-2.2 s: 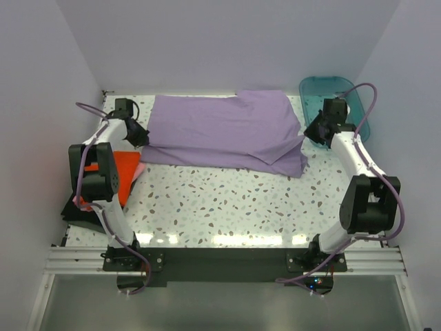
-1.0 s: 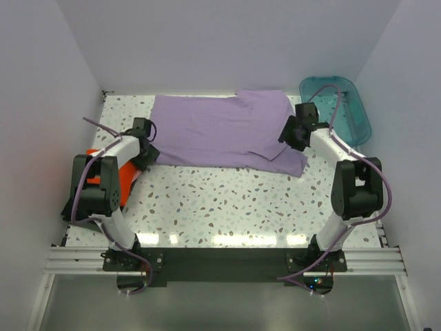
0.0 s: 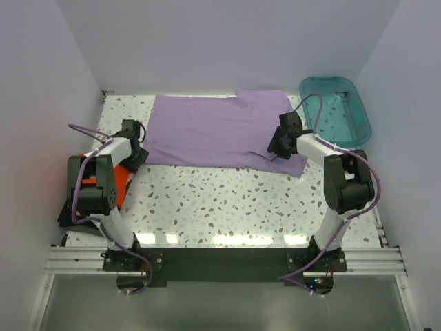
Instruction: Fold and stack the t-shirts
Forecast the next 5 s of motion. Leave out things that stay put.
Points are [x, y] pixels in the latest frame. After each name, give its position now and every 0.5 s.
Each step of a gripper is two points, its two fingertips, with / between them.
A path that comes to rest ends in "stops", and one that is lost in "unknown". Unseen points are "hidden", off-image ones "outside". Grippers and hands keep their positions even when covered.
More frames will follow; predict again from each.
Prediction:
robot's left gripper: [136, 171]/[142, 162] [136, 170]/[141, 163] [137, 168]/[140, 164] [139, 166]/[139, 166] [139, 166]/[139, 166] [139, 166]/[139, 166] [137, 166]/[137, 166] [132, 168]/[132, 168] [132, 171]/[136, 165] [137, 168]/[142, 162] [141, 166]/[144, 161]
robot's right gripper: [269, 151]/[277, 155] [269, 154]/[276, 158] [270, 152]/[270, 152] [266, 133]/[266, 133] [255, 129]/[266, 133] [273, 132]/[287, 137] [288, 162]/[304, 169] [290, 166]/[304, 173] [290, 168]/[301, 174] stops

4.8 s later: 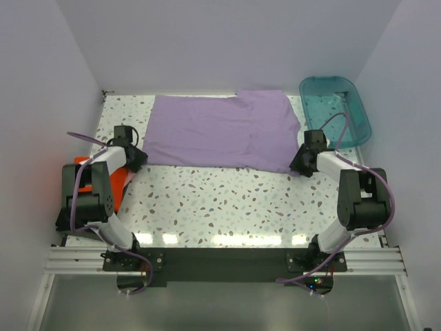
purple t-shirt: [225, 132] [224, 132] [223, 137] [222, 147] [221, 156] stops
robot's left gripper: [141, 167]/[145, 161] [142, 162]/[142, 162] [137, 169]/[137, 169] [132, 180]/[132, 180] [124, 188]/[134, 174] [130, 132]/[142, 122] [141, 121]/[152, 115] [144, 121]/[152, 117] [146, 119]/[151, 115] stops
robot's right gripper: [292, 168]/[299, 173] [294, 168]/[297, 169] [301, 168]/[301, 168] [310, 179]/[310, 180] [307, 174]/[321, 185] [272, 111]/[288, 116] [269, 101]/[282, 104] [268, 104]/[280, 106] [271, 108]/[284, 110] [280, 113]/[291, 115] [280, 116]/[287, 117]

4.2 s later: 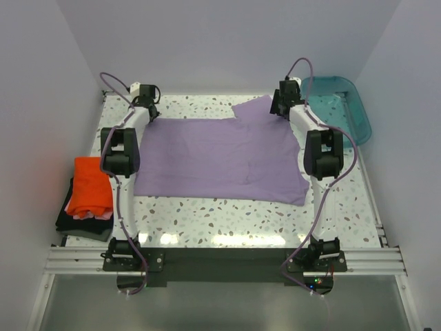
purple t-shirt: [221, 156] [221, 156] [221, 155] [221, 155] [221, 159] [220, 162] [220, 166] [220, 167] stops
robot's left gripper: [147, 118]/[150, 116] [148, 117]/[150, 116] [149, 117]/[149, 117] [150, 115]/[150, 115] [143, 112]/[143, 112] [139, 120]/[139, 120] [137, 142]/[137, 142] [133, 150]/[133, 150] [130, 160]/[134, 154] [142, 141]/[147, 136] [163, 146]/[168, 143]
robot's right gripper: [276, 110]/[288, 113] [280, 114]/[291, 116] [283, 116]/[284, 116] [283, 115]/[283, 115] [288, 111]/[288, 111] [291, 123]/[291, 123] [294, 138]/[294, 138] [295, 148]/[295, 148] [290, 152]/[301, 158] [281, 135]/[291, 139] [282, 138]/[289, 141]

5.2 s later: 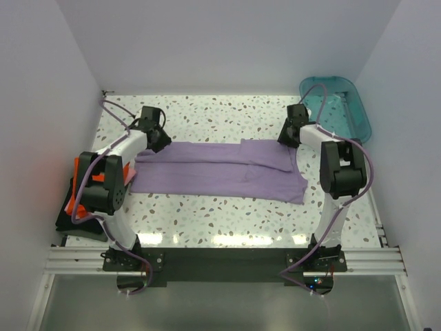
robot's left gripper: [164, 147]/[169, 144] [164, 150]/[169, 146] [164, 152]/[169, 149] [164, 153]/[169, 150] [164, 154]/[169, 150] [163, 158]/[167, 154] [163, 156]/[168, 152] [163, 156]/[167, 152] [161, 155]/[166, 151] [156, 162]/[160, 157] [154, 170]/[158, 165]
robot's right gripper: [282, 142]/[288, 144] [282, 141]/[282, 141] [282, 136]/[283, 137] [280, 137]/[285, 138] [281, 139]/[281, 139] [282, 142]/[282, 142] [282, 160]/[282, 160] [283, 178]/[283, 178] [283, 189]/[283, 189] [283, 190]/[285, 191] [277, 178]/[285, 182]

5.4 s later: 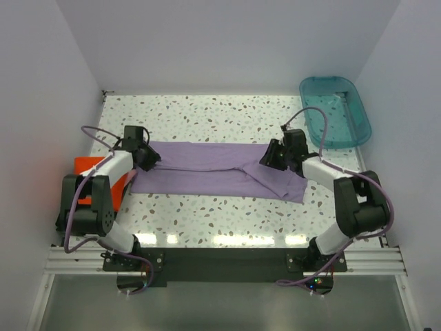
robot's left gripper: [156, 164]/[160, 160] [158, 159]/[163, 155] [158, 160]/[162, 156] [158, 165]/[163, 162] [160, 170]/[164, 166] [161, 173]/[166, 169] [171, 168]/[179, 165] [177, 176]/[182, 175] [182, 188]/[187, 186] [222, 202]/[229, 201] [196, 201]/[204, 200]
robot's right gripper: [260, 162]/[267, 164] [251, 157]/[258, 158] [253, 160]/[253, 160] [246, 166]/[246, 166] [236, 178]/[236, 178] [230, 182]/[237, 182] [237, 163]/[251, 164] [261, 178]/[274, 180] [251, 147]/[263, 148] [235, 129]/[253, 128] [240, 131]/[260, 131]

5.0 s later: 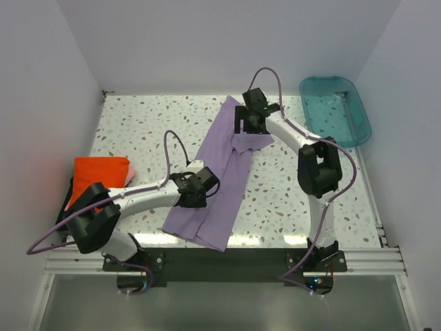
purple t-shirt: [220, 176] [223, 177] [230, 174] [231, 175] [232, 175] [235, 172] stops
robot's left gripper: [193, 203]/[200, 203] [197, 213]/[204, 214] [213, 214]/[219, 215] [214, 216]/[222, 217] [221, 215]/[228, 216] [227, 210]/[235, 212] [226, 199]/[238, 201] [190, 223]/[203, 222] [189, 228]/[202, 227] [193, 228]/[205, 227] [199, 228]/[209, 227]
robot's right gripper: [239, 132]/[258, 132] [242, 136]/[260, 136] [241, 127]/[260, 121] [242, 121]/[262, 118] [244, 124]/[255, 124] [239, 118]/[256, 118] [244, 110]/[265, 110] [255, 198]/[276, 198] [263, 220]/[282, 222] [265, 223]/[282, 227] [267, 227]/[281, 231]

